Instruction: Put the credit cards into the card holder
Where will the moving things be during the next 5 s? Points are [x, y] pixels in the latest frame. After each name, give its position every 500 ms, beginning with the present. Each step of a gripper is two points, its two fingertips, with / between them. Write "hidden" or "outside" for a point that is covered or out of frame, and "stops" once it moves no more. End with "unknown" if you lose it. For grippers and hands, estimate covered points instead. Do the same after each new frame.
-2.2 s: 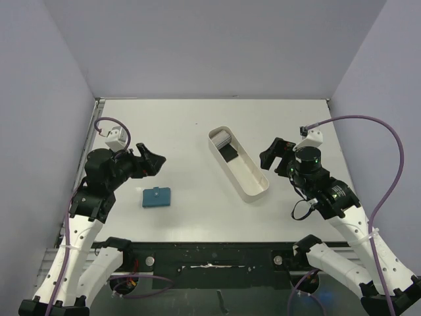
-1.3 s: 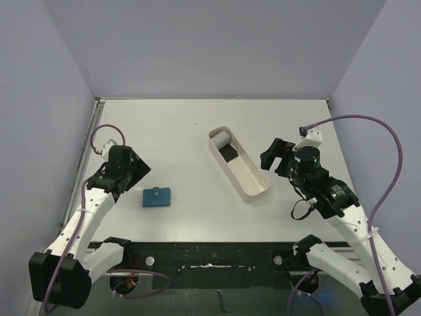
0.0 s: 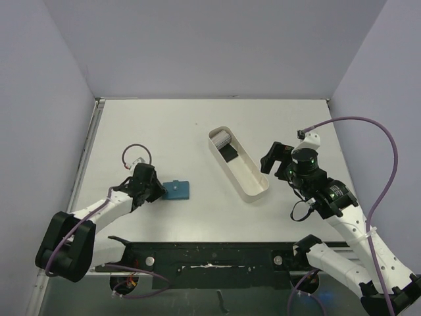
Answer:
blue card holder: [176, 190] [186, 195] [197, 200] [208, 205] [208, 206] [208, 206] [207, 205] [205, 208] [202, 211] stops
robot's left gripper: [164, 193]/[166, 191] [191, 195]/[191, 195] [197, 196]/[198, 196] [198, 197]/[198, 197] [197, 200]/[197, 200] [195, 203]/[195, 203] [191, 201]/[194, 200] [187, 209]/[193, 205] [187, 212]/[193, 207] [189, 207]/[190, 207] [190, 207]/[190, 207]
robot's right gripper: [263, 160]/[285, 166] [245, 170]/[261, 171] [216, 189]/[222, 187] [209, 199]/[215, 194] [206, 206]/[213, 200] [213, 204]/[213, 204] [215, 200]/[217, 199] [217, 197]/[219, 196] [211, 207]/[213, 205] [206, 207]/[212, 204] [197, 209]/[206, 205]

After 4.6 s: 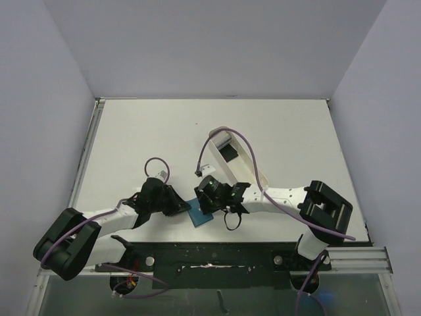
robot's left gripper: [190, 207]/[190, 207] [190, 207]/[190, 207] [190, 207]/[191, 207] [190, 209]/[191, 208] [188, 205]/[192, 203] [178, 194]/[185, 190] [181, 202]/[187, 198] [180, 203]/[186, 199] [181, 206]/[187, 202] [189, 203]/[194, 199] [187, 203]/[193, 198]
robot's right gripper: [202, 207]/[209, 204] [197, 209]/[206, 205] [201, 208]/[206, 205] [214, 203]/[215, 203] [216, 199]/[218, 199] [207, 195]/[208, 195] [204, 196]/[205, 196] [202, 196]/[203, 196] [226, 208]/[228, 208] [225, 207]/[226, 207] [210, 202]/[211, 201]

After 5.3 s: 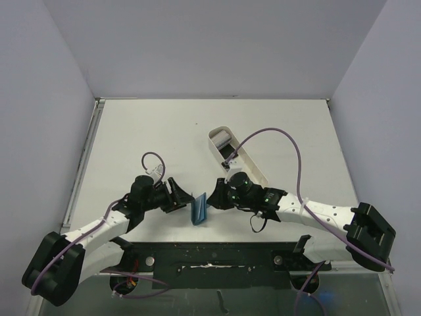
robot's right gripper: [209, 201]/[210, 201] [206, 201]/[207, 201] [203, 200]/[204, 200] [203, 200]/[204, 200] [203, 200]/[204, 200] [210, 202]/[211, 202] [212, 201]/[219, 201] [204, 194]/[210, 193] [199, 200]/[203, 199] [197, 207]/[201, 206] [197, 205]/[202, 204]

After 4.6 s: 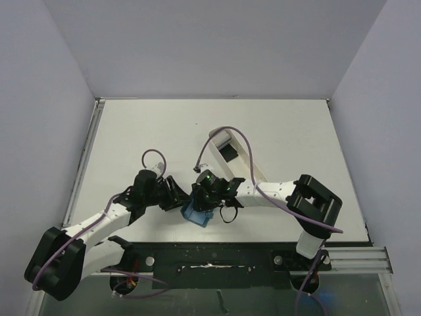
blue card holder: [197, 210] [199, 205] [200, 201] [200, 198] [198, 199] [203, 198] [201, 198] [200, 198] stops
robot's right gripper: [196, 208]/[201, 206] [197, 203]/[202, 202] [202, 197]/[208, 197] [202, 197]/[207, 197] [195, 193]/[200, 193] [198, 197]/[203, 197] [197, 197]/[203, 197] [194, 197]/[200, 196] [207, 198]/[211, 198] [209, 197]/[214, 196] [213, 164]/[220, 162]

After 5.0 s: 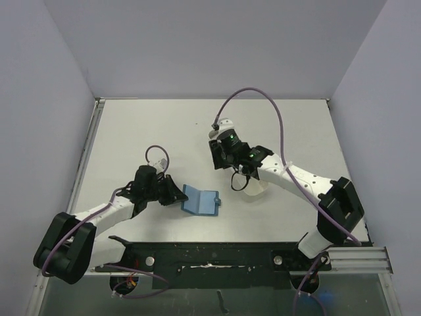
silver credit card: hidden hidden [224, 142] [224, 142] [224, 142] [224, 143] [226, 147] [234, 153] [222, 169] [208, 185] [205, 199]
robot's left gripper: [187, 198]/[188, 198] [187, 199]/[187, 199] [187, 199]/[187, 199] [188, 199]/[188, 199] [188, 199]/[188, 199] [188, 199]/[188, 199] [188, 198]/[188, 198] [188, 197]/[188, 197] [190, 198]/[190, 198] [188, 201]/[189, 200] [182, 205]/[185, 203]
robot's right gripper: [216, 160]/[223, 158] [234, 137]/[244, 139] [231, 143]/[235, 147] [229, 138]/[231, 141] [228, 141]/[230, 143] [229, 143]/[229, 143] [231, 144]/[231, 144] [240, 146]/[240, 146] [229, 158]/[229, 158] [211, 179]/[211, 179] [207, 194]/[207, 194]

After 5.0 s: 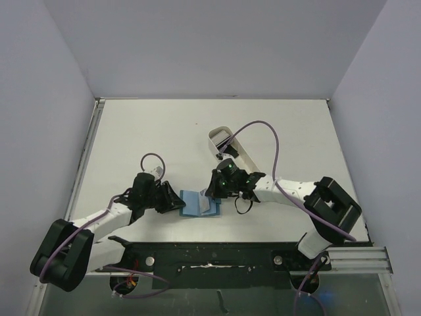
silver credit card: [205, 201] [204, 202] [203, 203] [202, 203] [201, 203] [199, 204] [197, 204] [194, 204] stops
robot's left gripper: [181, 206]/[185, 204] [180, 206]/[180, 206] [180, 207]/[180, 207] [180, 207]/[180, 207] [180, 207]/[180, 207] [181, 208]/[181, 208] [181, 208]/[181, 208] [181, 207]/[181, 207] [181, 208]/[181, 208] [181, 206]/[181, 206] [177, 192]/[182, 190]
robot's right gripper: [207, 195]/[207, 195] [207, 197]/[207, 197] [207, 198]/[207, 198] [207, 198]/[207, 198] [206, 198]/[206, 198] [201, 198]/[206, 199] [199, 199]/[205, 200] [194, 201]/[200, 201] [192, 200]/[198, 200] [192, 199]/[198, 198] [200, 162]/[206, 159]

